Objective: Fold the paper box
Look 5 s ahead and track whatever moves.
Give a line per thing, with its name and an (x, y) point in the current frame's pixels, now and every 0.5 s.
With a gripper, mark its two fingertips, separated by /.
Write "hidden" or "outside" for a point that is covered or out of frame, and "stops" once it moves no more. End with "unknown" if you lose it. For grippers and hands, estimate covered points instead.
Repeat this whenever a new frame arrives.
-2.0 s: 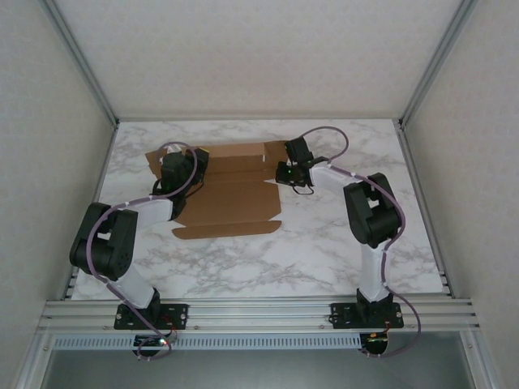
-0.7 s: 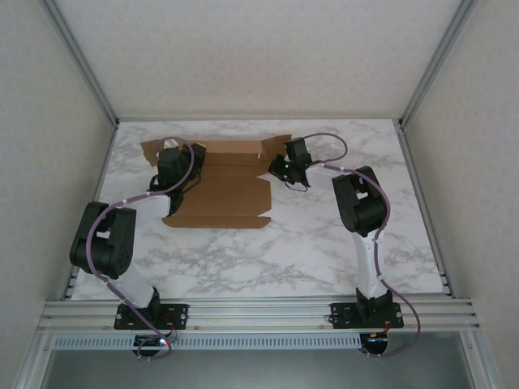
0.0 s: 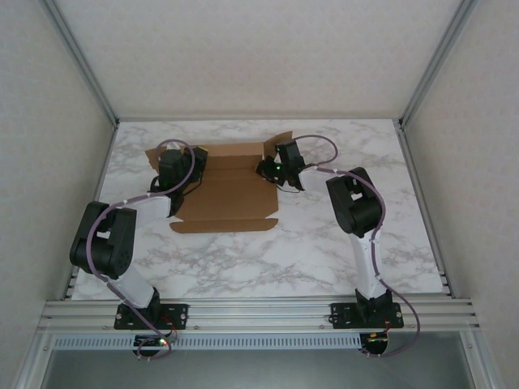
robot's right gripper: (257, 171)/(259, 172) (263, 175)/(267, 177) (287, 154)/(301, 153) (288, 146)/(299, 138) (286, 159)/(294, 152) (284, 153)/(285, 153) (278, 154)/(278, 154) (276, 168)/(293, 171) (305, 137)/(314, 138) (280, 166)/(287, 163) (275, 175)/(282, 171)

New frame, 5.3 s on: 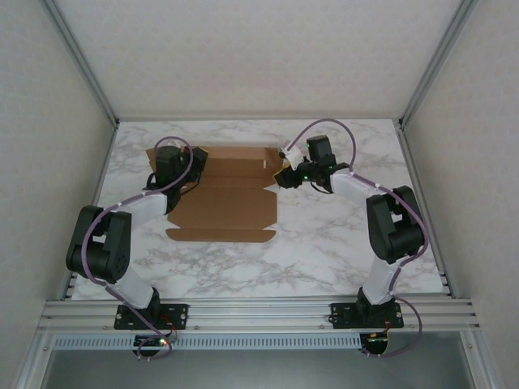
robot's right gripper: (275, 176)/(282, 169) (299, 153)/(304, 148) (285, 163)/(292, 155) (278, 171)/(283, 161) (276, 173)/(280, 163) (263, 182)/(267, 170) (264, 177)/(270, 166) (264, 182)/(269, 174) (267, 181)/(273, 173) (269, 183)/(277, 171) (258, 176)/(267, 165)

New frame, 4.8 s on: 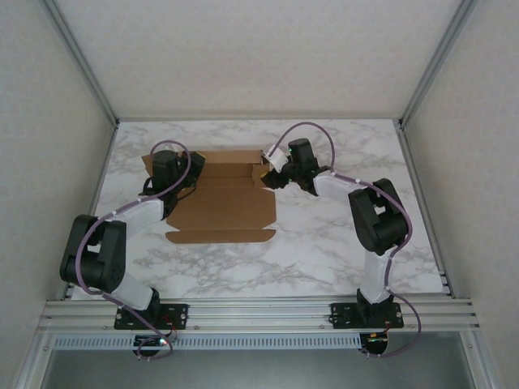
brown cardboard box: (217, 194) (217, 194) (217, 194) (218, 194) (220, 193) (220, 192) (222, 192) (232, 188) (245, 183) (250, 196) (251, 208)
robot's left gripper: (203, 158)/(203, 158) (203, 157)/(203, 157) (203, 156)/(203, 155) (204, 157)/(204, 157) (203, 157)/(203, 157) (202, 156)/(202, 155) (203, 155)/(203, 155) (210, 173)/(214, 161) (192, 169)/(203, 160) (197, 152)/(208, 143) (200, 168)/(212, 160)
robot's right gripper: (263, 176)/(271, 165) (256, 173)/(264, 164) (255, 171)/(263, 163) (258, 166)/(264, 162) (259, 161)/(264, 158) (261, 154)/(263, 153) (262, 156)/(264, 156) (276, 160)/(280, 160) (297, 168)/(301, 167) (295, 171)/(298, 171) (293, 173)/(295, 173)

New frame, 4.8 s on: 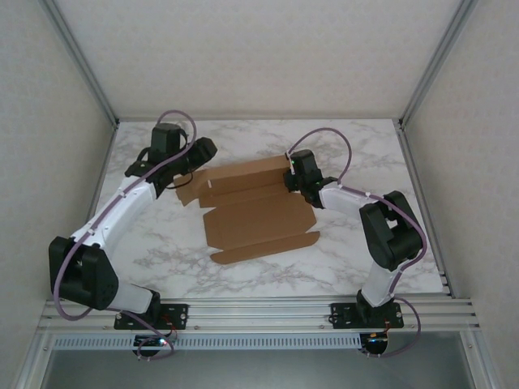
robot's left gripper: (201, 156)/(213, 148) (199, 173)/(211, 165) (206, 181)/(216, 173) (214, 173)/(217, 171) (214, 170)/(216, 168) (196, 174)/(205, 168) (188, 179)/(193, 177) (196, 190)/(205, 185) (195, 191)/(206, 185) (204, 189)/(213, 185) (212, 189)/(222, 185)

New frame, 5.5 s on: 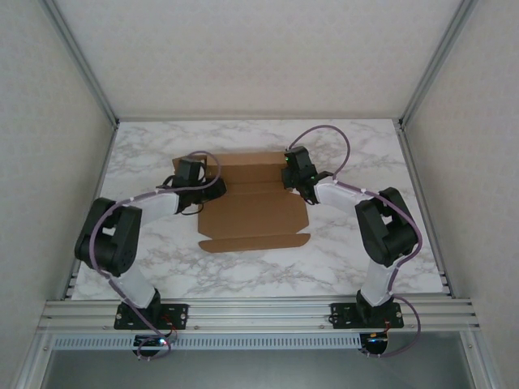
brown cardboard box: (247, 200) (248, 201) (249, 202) (253, 201) (260, 197) (262, 198) (261, 196) (259, 195) stops
robot's left gripper: (213, 191)/(223, 187) (179, 183)/(187, 178) (150, 177)/(159, 169) (167, 134)/(182, 135) (194, 151)/(205, 156) (192, 162)/(201, 166) (191, 166)/(195, 168) (197, 164)/(197, 164) (202, 159)/(202, 159) (198, 166)/(201, 165) (168, 157)/(182, 154)
robot's right gripper: (292, 173)/(294, 172) (293, 173)/(295, 173) (292, 173)/(294, 172) (292, 171)/(295, 171) (302, 168)/(305, 167) (301, 168)/(304, 167) (301, 168)/(304, 168) (299, 169)/(301, 168) stops

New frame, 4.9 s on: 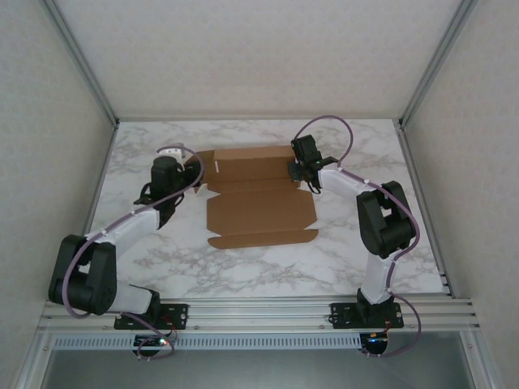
robot's left gripper: (185, 164)/(197, 162) (162, 145)/(180, 146) (189, 151)/(203, 158) (199, 156)/(207, 159) (204, 159)/(211, 160) (206, 155)/(212, 153) (214, 155)/(219, 152) (208, 170)/(214, 167) (179, 164)/(191, 160) (171, 187)/(182, 183) (196, 189)/(207, 188)

